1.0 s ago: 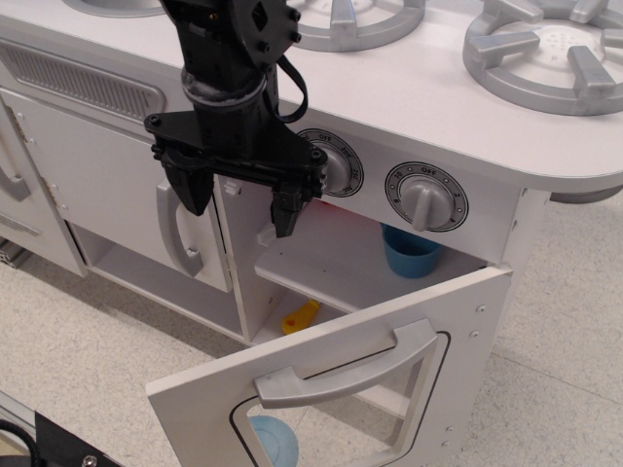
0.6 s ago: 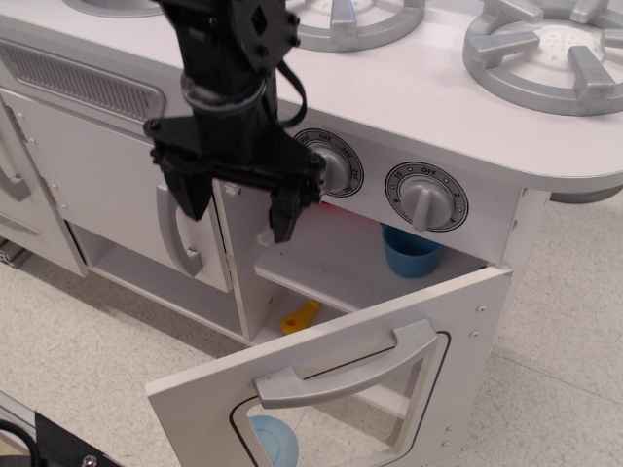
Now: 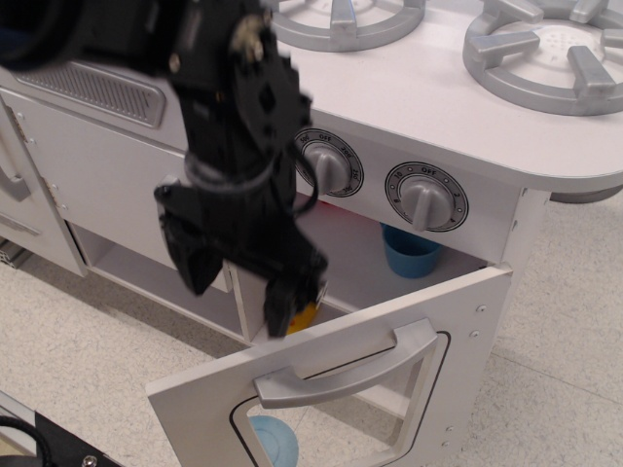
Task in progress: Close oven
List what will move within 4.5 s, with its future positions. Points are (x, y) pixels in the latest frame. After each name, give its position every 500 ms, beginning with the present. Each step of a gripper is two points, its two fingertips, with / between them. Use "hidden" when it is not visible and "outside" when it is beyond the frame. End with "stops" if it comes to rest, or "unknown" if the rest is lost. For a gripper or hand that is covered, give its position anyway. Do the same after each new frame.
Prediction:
white oven door with window and gray handle: (339, 407) (339, 407) (333, 394) (329, 380) (327, 367) (328, 357) (328, 346) (332, 334) (352, 318) (352, 318)
black robot gripper: (198, 293)/(275, 336) (213, 307)/(265, 365) (214, 289)/(261, 341) (200, 245)/(253, 290) (195, 229)/(254, 267) (205, 254)/(267, 284) (215, 279)/(280, 301) (225, 291)/(293, 306) (233, 252)/(300, 263) (230, 245)/(298, 256)

